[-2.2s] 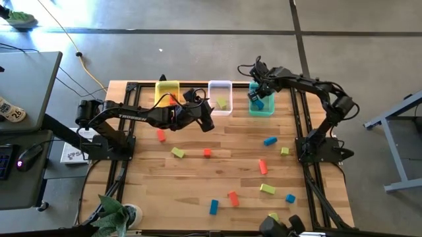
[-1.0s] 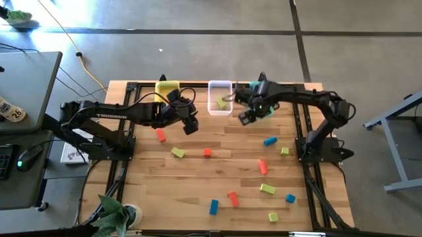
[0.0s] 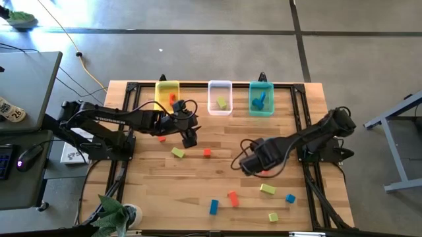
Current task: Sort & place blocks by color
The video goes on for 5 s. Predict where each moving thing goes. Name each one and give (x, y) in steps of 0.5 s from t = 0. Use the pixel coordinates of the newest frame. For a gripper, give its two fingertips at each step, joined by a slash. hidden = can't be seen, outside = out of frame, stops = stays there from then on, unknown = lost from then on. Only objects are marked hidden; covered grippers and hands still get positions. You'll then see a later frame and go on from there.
red cylinder block: (263, 167) hidden hidden hidden hidden (227, 133) (219, 106) (216, 91) (212, 91) (209, 92) (201, 91)
robot's left gripper: (198, 118)/(201, 126) (199, 120)/(201, 128) (199, 119)/(201, 128) (198, 116)/(201, 124) (199, 114)/(202, 121) (202, 109)/(204, 115) (205, 96)/(208, 100) (208, 92)/(211, 96) (210, 90)/(212, 94) (212, 90)/(212, 92) (202, 90)/(204, 92)
robot's right gripper: (259, 165)/(266, 162) (262, 169)/(269, 167) (261, 171)/(267, 169) (262, 173)/(267, 171) (249, 166)/(253, 164) (224, 138)/(227, 135) (217, 112)/(218, 109) (214, 98)/(214, 95) (208, 102)/(209, 99) (208, 101)/(208, 98) (211, 101)/(213, 94)

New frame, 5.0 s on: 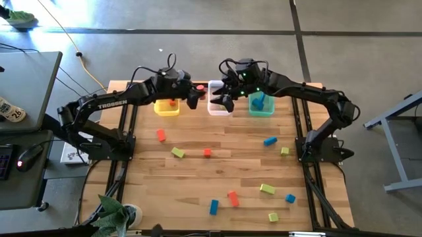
red cylinder block: (201, 91) (182, 86) hidden hidden (171, 104) (166, 105) hidden hidden (163, 103) stops
robot's left gripper: (202, 90)/(204, 92) (178, 86)/(181, 87) (175, 87)/(178, 88) (172, 86)/(176, 88) (173, 86)/(179, 88) (185, 86)/(190, 89) (201, 103)/(205, 108) (207, 121)/(208, 128) (207, 136)/(208, 143) (208, 143)/(209, 150) (208, 149)/(208, 156)
robot's right gripper: (211, 101)/(213, 94) (213, 96)/(216, 90) (214, 96)/(216, 89) (214, 97)/(216, 91) (216, 100)/(218, 93) (226, 117)/(230, 111) (237, 139)/(244, 134) (247, 167)/(255, 161) (263, 182)/(271, 175) (273, 190)/(278, 180) (273, 196)/(276, 186)

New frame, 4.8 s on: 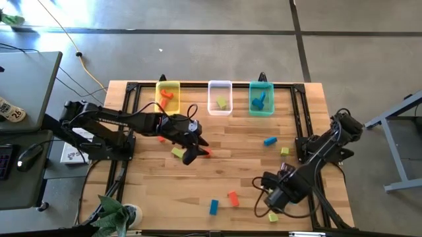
green rectangular block: (267, 189) hidden hidden hidden hidden (226, 107) (223, 97) (220, 89) (218, 97) hidden (217, 108)
robot's left gripper: (209, 146)/(209, 153) (207, 155)/(207, 162) (206, 156)/(207, 163) (208, 143)/(210, 150) (209, 115)/(212, 121) (206, 103)/(210, 110) (200, 97)/(204, 103) (195, 102)/(199, 107) (185, 120)/(188, 125) (175, 131)/(178, 137) (161, 132)/(166, 137)
robot's right gripper: (275, 195)/(279, 184) (271, 198)/(274, 188) (270, 195)/(272, 185) (266, 189)/(268, 185) (249, 175)/(252, 172) (223, 133)/(226, 132) (222, 94)/(225, 92) (217, 95)/(220, 92) (219, 103)/(222, 101) (216, 104)/(223, 99) (210, 95)/(217, 89)

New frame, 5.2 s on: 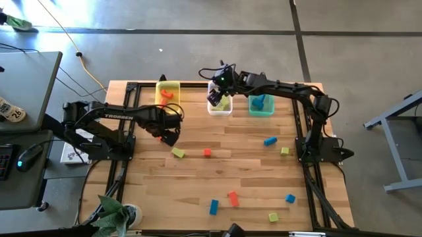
robot's left gripper: (158, 133)/(164, 137) (156, 133)/(163, 134) (157, 135)/(164, 134) (157, 138)/(164, 137) (156, 134)/(163, 134) (161, 130)/(162, 130) (172, 118)/(173, 118) (167, 96)/(168, 96) (167, 99)/(170, 101) (171, 102)/(175, 105) (180, 109)/(184, 112)
robot's right gripper: (210, 93)/(217, 86) (212, 95)/(217, 86) (212, 96)/(216, 86) (212, 96)/(216, 87) (212, 95)/(215, 86) (212, 95)/(216, 86) (217, 98)/(223, 90) (214, 108)/(222, 101) (231, 126)/(240, 120) (249, 148)/(257, 140) (262, 170)/(270, 161)

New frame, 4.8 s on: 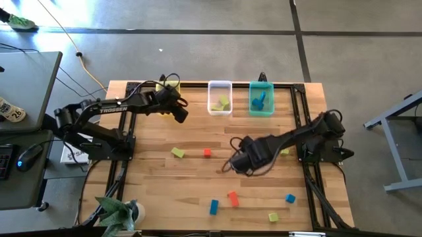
robot's left gripper: (178, 106)/(182, 109) (182, 111)/(185, 115) (183, 114)/(186, 118) (181, 118)/(184, 123) (180, 119)/(183, 123) (180, 119)/(183, 123) (182, 118)/(185, 122) (189, 113)/(192, 118) (194, 115)/(196, 120) (199, 123)/(201, 128) (201, 125)/(202, 130)
robot's right gripper: (254, 160)/(262, 151) (273, 187)/(279, 176) (282, 198)/(288, 187) (288, 199)/(293, 189) (287, 203)/(292, 193) (290, 204)/(295, 196) (284, 204)/(286, 201) (256, 182)/(259, 179) (237, 134)/(239, 132) (254, 100)/(257, 98) (264, 105)/(267, 103)

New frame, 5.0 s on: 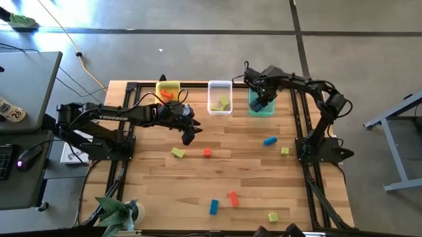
robot's left gripper: (201, 125)/(202, 130) (200, 128)/(202, 133) (201, 131)/(202, 139) (204, 139)/(204, 148) (207, 145)/(207, 153) (207, 150)/(207, 158) (210, 149)/(210, 153) (206, 135)/(207, 139) (182, 105)/(184, 108) (166, 98)/(169, 101) (164, 98)/(170, 102)
robot's right gripper: (264, 105)/(267, 103) (263, 109)/(269, 102) (255, 105)/(263, 99) (247, 102)/(255, 97) (245, 103)/(254, 98) (243, 103)/(252, 99) (243, 104)/(252, 99) (242, 106)/(250, 101) (243, 108)/(250, 102) (249, 121)/(255, 113) (256, 133)/(262, 124)

